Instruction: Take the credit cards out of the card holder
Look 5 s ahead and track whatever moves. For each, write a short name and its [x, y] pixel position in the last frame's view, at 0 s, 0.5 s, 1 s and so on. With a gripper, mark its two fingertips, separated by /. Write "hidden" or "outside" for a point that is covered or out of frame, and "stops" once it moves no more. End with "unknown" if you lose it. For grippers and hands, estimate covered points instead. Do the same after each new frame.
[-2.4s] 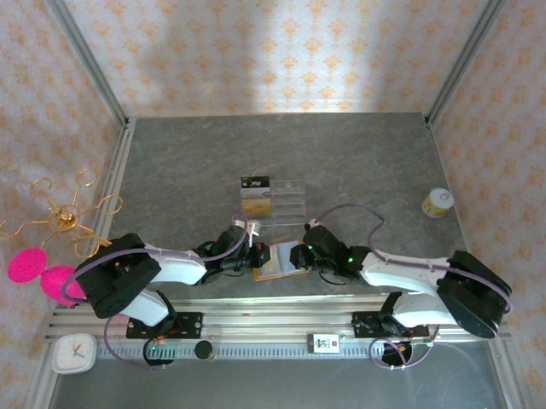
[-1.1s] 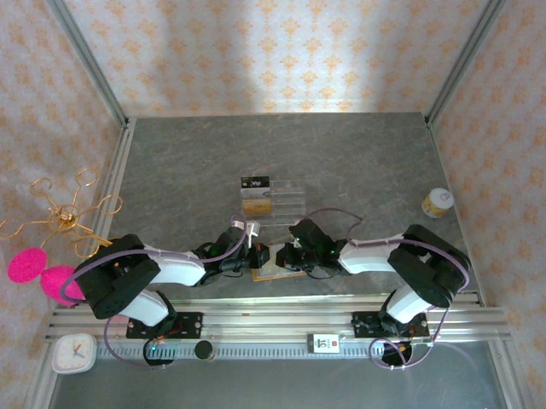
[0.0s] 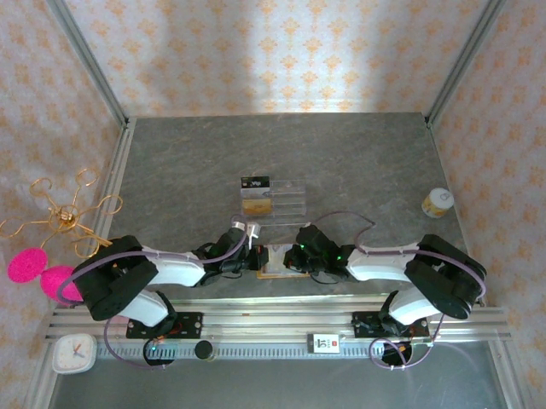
white credit card: [280, 259] [282, 259] [288, 259] [288, 259] [288, 259] [289, 259] [293, 254] [297, 236] [293, 216] [285, 203] [276, 202]
robot's left gripper: [269, 254]/[269, 254] [270, 254]/[270, 254] [270, 254]/[270, 254] [280, 259]/[281, 259] [279, 260]/[280, 260] [280, 260]/[280, 260] [281, 259]/[282, 259] [275, 250]/[278, 251] [255, 213]/[266, 214] [262, 217]/[265, 221] [262, 211]/[262, 215]
robot's right gripper: [286, 260]/[286, 260] [287, 258]/[289, 259] [298, 260]/[298, 260] [298, 262]/[298, 262] [298, 262]/[298, 262] [292, 258]/[300, 260] [295, 256]/[296, 256] [305, 244]/[305, 244] [295, 215]/[295, 215] [288, 203]/[288, 203] [278, 204]/[278, 204]

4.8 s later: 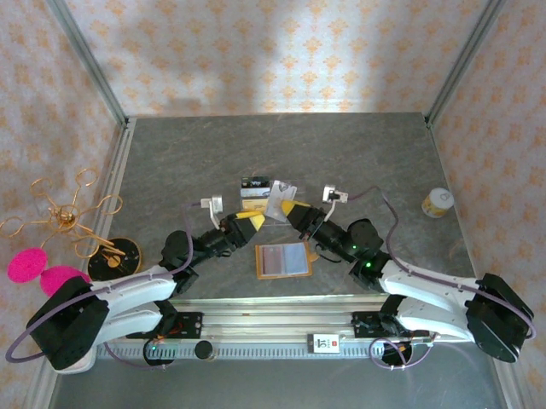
white credit card: [281, 201] [270, 203] [269, 200] [275, 185] [265, 185] [262, 187] [259, 190] stops
robot's left gripper: [262, 213]/[263, 217] [262, 211]/[262, 212] [261, 212]/[261, 212] [268, 191]/[268, 191] [253, 189]/[253, 190] [253, 197]/[253, 197] [251, 191]/[251, 191] [250, 192]/[250, 192] [249, 195]/[249, 195] [248, 193]/[248, 193] [249, 189]/[249, 189]
robot's right gripper: [284, 202]/[284, 202] [273, 204]/[273, 204] [271, 205]/[271, 205] [308, 210]/[312, 209] [311, 212]/[315, 213] [314, 204]/[318, 206] [311, 191]/[315, 193] stops

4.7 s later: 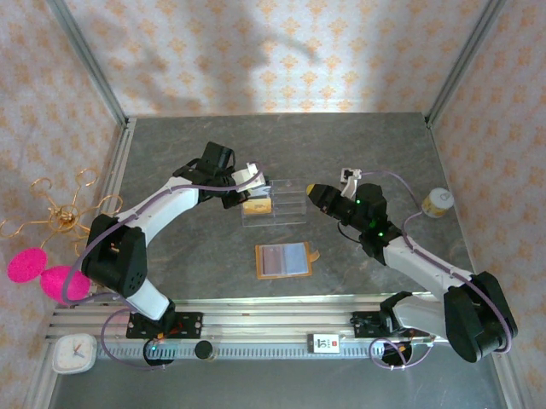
robot's left gripper: [248, 191]/[248, 191] [248, 186]/[249, 189] [246, 169]/[250, 176] [236, 159]/[249, 165] [247, 182]/[256, 184] [241, 184]/[250, 187] stops
robot's right gripper: [308, 188]/[312, 191] [308, 189]/[311, 191] [306, 189]/[311, 192] [281, 190]/[290, 191] [282, 196]/[292, 196] stops

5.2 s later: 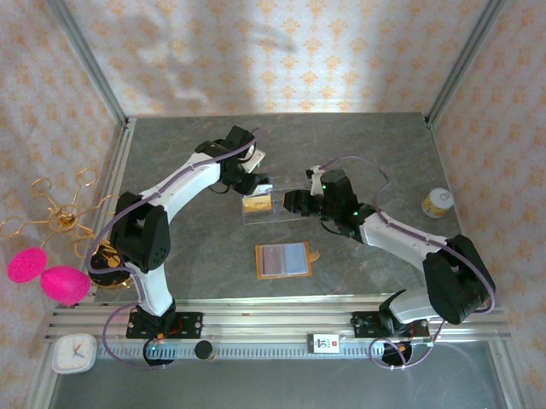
robot's left gripper: [245, 185]/[250, 188] [250, 188]/[250, 188] [249, 193]/[250, 193] [251, 189]/[251, 189] [249, 187]/[249, 187] [249, 189]/[249, 189] [249, 191]/[249, 192] [246, 189]/[246, 190] [247, 191]/[247, 191] [243, 177]/[246, 182] [233, 150]/[243, 155]
robot's right gripper: [284, 198]/[294, 198] [284, 198]/[294, 198] [285, 197]/[295, 198] [285, 198]/[295, 198] [287, 196]/[297, 197] [288, 195]/[298, 196] [289, 195]/[299, 195] [288, 195]/[298, 196] [288, 196]/[298, 196] [287, 196]/[298, 196] [274, 216]/[284, 215]

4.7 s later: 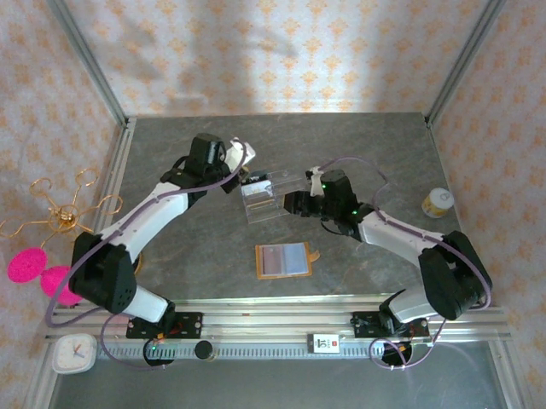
robot's left gripper: [239, 163]/[245, 169] [232, 175]/[240, 177] [223, 207]/[231, 206] [221, 210]/[229, 209] [222, 216]/[230, 214] [235, 229]/[241, 228] [245, 240]/[250, 240] [273, 255]/[273, 255] [289, 255]/[289, 255] [261, 256]/[262, 256] [259, 259]/[260, 259]
robot's right gripper: [284, 200]/[294, 201] [269, 234]/[278, 232] [258, 206]/[260, 205] [256, 199]/[259, 199] [255, 198]/[266, 196] [264, 256]/[276, 250] [272, 255]/[272, 255] [278, 251]/[286, 249] [292, 248]/[302, 247] [267, 254]/[274, 253] [266, 261]/[272, 260]

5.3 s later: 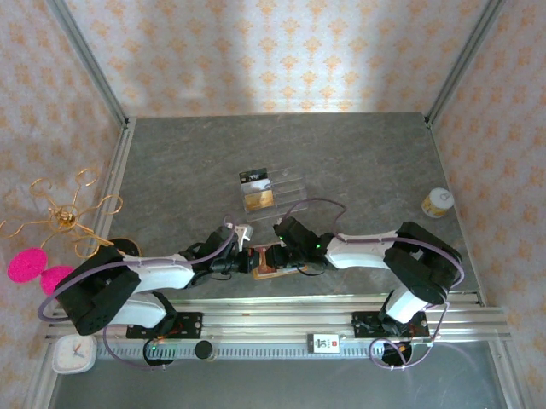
robot's right gripper: [268, 258]/[274, 258] [273, 256]/[279, 255] [274, 257]/[276, 257] [280, 256]/[280, 256] [276, 254]/[279, 255] [276, 259]/[279, 259] [276, 261]/[276, 261] [284, 255]/[284, 255] [277, 251]/[281, 251] [275, 258]/[279, 258] [275, 259]/[279, 259]

